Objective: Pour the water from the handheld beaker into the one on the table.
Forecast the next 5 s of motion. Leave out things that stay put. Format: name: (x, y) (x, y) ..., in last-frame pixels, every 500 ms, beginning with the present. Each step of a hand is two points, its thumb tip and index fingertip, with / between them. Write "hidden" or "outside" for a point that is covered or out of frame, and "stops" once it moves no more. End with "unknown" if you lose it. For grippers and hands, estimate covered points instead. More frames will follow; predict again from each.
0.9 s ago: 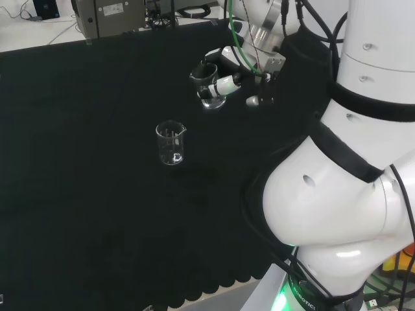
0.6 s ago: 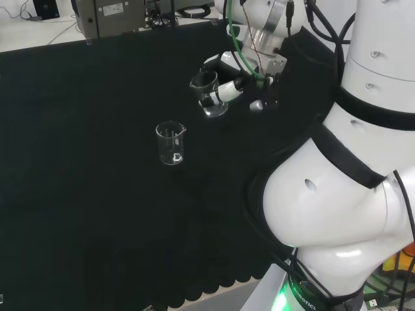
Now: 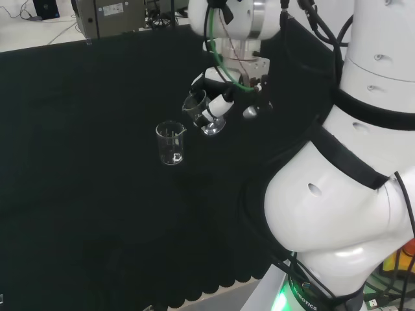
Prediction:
clear glass beaker: (204, 113) (200, 118) (200, 120) (198, 117) (196, 116) (196, 116) (197, 116) (197, 115) (195, 114) stops
white and black robot hand: (198, 123)/(193, 96) (195, 128)/(186, 102) (195, 131)/(184, 106) (193, 128)/(181, 104) (191, 127)/(178, 103) (191, 127)/(176, 103) (191, 129)/(177, 105) (191, 128)/(177, 104) (189, 127)/(175, 104) (187, 126)/(173, 103) (186, 125)/(172, 103)

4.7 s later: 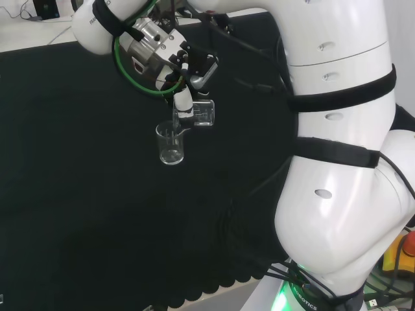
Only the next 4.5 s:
clear glass beaker: (193, 113) (193, 112) (192, 112) (191, 112) (191, 112) (191, 112) (192, 113) (193, 110) (193, 106) (193, 101)
white and black robot hand: (187, 125)/(172, 103) (186, 125)/(172, 102) (186, 125)/(171, 102) (185, 124)/(170, 102) (184, 124)/(169, 102) (184, 125)/(170, 102) (185, 125)/(171, 103) (186, 124)/(173, 99) (188, 120)/(175, 93) (189, 116)/(177, 87)

